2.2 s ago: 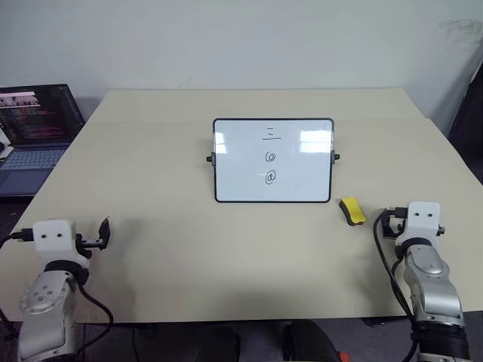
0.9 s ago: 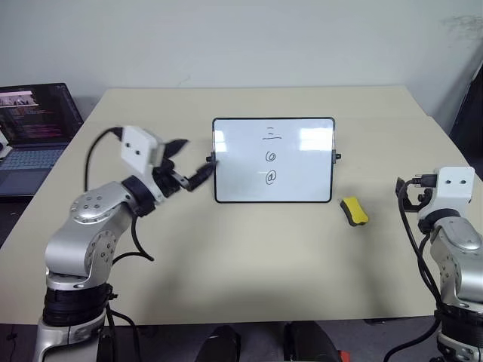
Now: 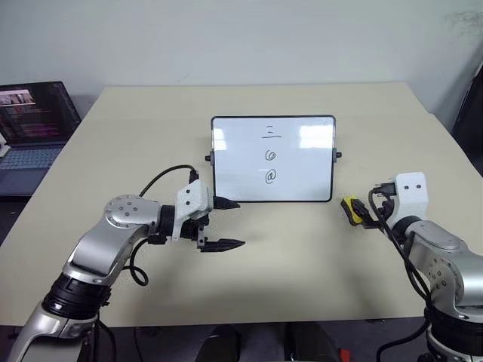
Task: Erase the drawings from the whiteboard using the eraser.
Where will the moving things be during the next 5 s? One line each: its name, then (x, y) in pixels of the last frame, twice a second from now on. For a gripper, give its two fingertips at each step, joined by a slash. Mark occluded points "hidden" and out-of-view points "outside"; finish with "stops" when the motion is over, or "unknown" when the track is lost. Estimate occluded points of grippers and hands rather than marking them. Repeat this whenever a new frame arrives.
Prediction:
yellow and black eraser: (353, 211) (353, 211) (353, 211) (353, 211) (355, 209) (355, 205) (351, 176) (319, 134) (296, 124) (282, 119) (272, 111)
left gripper: (241, 206)/(245, 243) (239, 206)/(245, 243) (237, 204)/(245, 240) (237, 200)/(245, 237) (238, 200)/(246, 235) (237, 200)/(246, 235) (228, 187)/(241, 220) (207, 160)/(232, 187) (207, 158)/(234, 182) (211, 158)/(239, 181) (217, 161)/(244, 181)
right gripper: (352, 200)/(394, 194) (340, 207)/(380, 197) (338, 208)/(376, 198) (338, 207)/(371, 199) (346, 210)/(363, 206) (346, 206)/(364, 202) (342, 179)/(360, 173) (310, 138)/(328, 131) (287, 128)/(305, 121) (274, 123)/(291, 116) (264, 116)/(281, 108)

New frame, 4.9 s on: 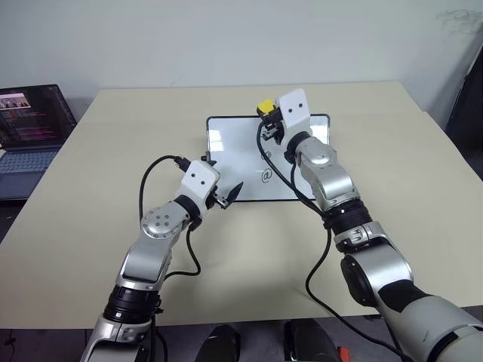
yellow and black eraser: (271, 112) (275, 108) (275, 112) (271, 119) (257, 128) (261, 129) (270, 128) (278, 127) (288, 125) (285, 123) (268, 122)
left gripper: (217, 161)/(244, 182) (219, 158)/(245, 179) (219, 157)/(246, 178) (219, 155)/(246, 177) (216, 152)/(243, 173) (216, 151)/(243, 173) stops
right gripper: (263, 117)/(280, 109) (266, 112)/(283, 105) (266, 117)/(283, 109) (264, 124)/(279, 115) (251, 134)/(265, 123) (255, 135)/(269, 124) (264, 134)/(277, 123) (272, 133)/(286, 122) (282, 131)/(295, 120) (278, 129)/(292, 118) (262, 128)/(276, 117)

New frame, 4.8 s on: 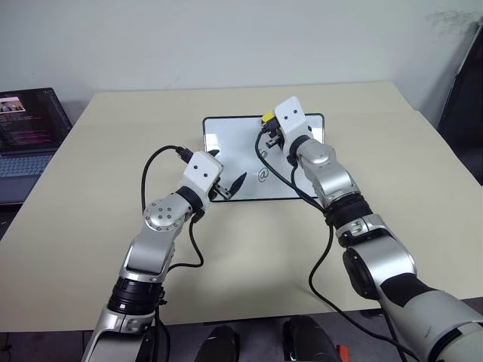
yellow and black eraser: (275, 121) (257, 123) (264, 128) (275, 128) (287, 131) (275, 132) (263, 133) (258, 132) (256, 126) (254, 121) (265, 125)
right gripper: (269, 127)/(283, 116) (251, 129)/(265, 118) (260, 135)/(271, 122) (270, 135)/(282, 122) (282, 138)/(293, 125) (270, 139)/(282, 126) (258, 140)/(270, 127) (254, 139)/(265, 126) (251, 133)/(263, 120) (249, 127)/(261, 115) (260, 132)/(272, 119)

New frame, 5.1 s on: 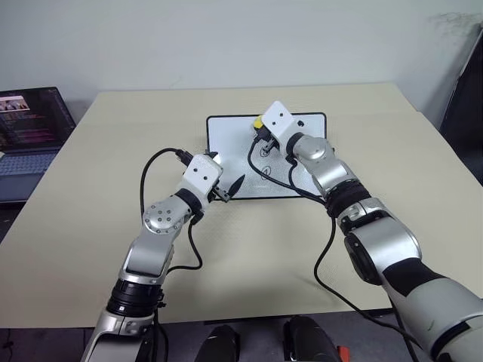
yellow and black eraser: (267, 125) (275, 127) (288, 131) (291, 140) (292, 151) (288, 157) (284, 143) (292, 154) (278, 149) (260, 152) (268, 155)
left gripper: (219, 152)/(245, 174) (219, 153)/(245, 175) (218, 152)/(245, 174) (223, 157)/(249, 179) (228, 162)/(253, 185) (229, 170)/(254, 195) stops
right gripper: (262, 132)/(274, 119) (270, 134)/(282, 121) (283, 138)/(294, 125) (286, 147)/(297, 134) (287, 157)/(299, 145) (283, 163)/(295, 151) (279, 149)/(291, 137) (287, 160)/(299, 148) (273, 155)/(285, 143) (255, 159)/(267, 146) (263, 162)/(274, 149)

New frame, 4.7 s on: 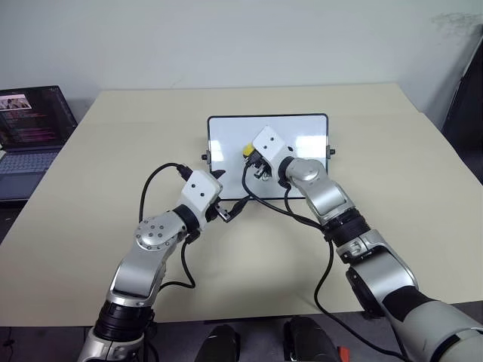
yellow and black eraser: (257, 153) (275, 157) (289, 159) (285, 156) (269, 153) (275, 158) (282, 145) (284, 130) (272, 127) (275, 129) (281, 136)
right gripper: (252, 160)/(263, 147) (271, 164)/(282, 151) (286, 166)/(296, 153) (281, 162)/(292, 150) (264, 160)/(276, 147) (271, 164)/(282, 152) (278, 152)/(289, 139) (279, 137)/(291, 124) (267, 134)/(278, 121) (271, 136)/(282, 123) (276, 143)/(287, 130)

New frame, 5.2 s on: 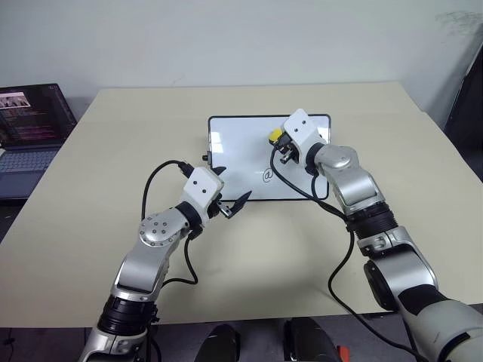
yellow and black eraser: (283, 139) (297, 150) (305, 166) (274, 162) (267, 168) (279, 175) (287, 178) (278, 173) (268, 169) (264, 178) (269, 179)
right gripper: (278, 146)/(290, 133) (292, 157)/(303, 144) (301, 173)/(312, 159) (270, 169)/(281, 155) (263, 175)/(273, 161) (275, 182)/(285, 169) (284, 185)/(294, 171) (274, 180)/(284, 167) (265, 176)/(274, 162) (261, 184)/(270, 171) (265, 186)/(275, 172)

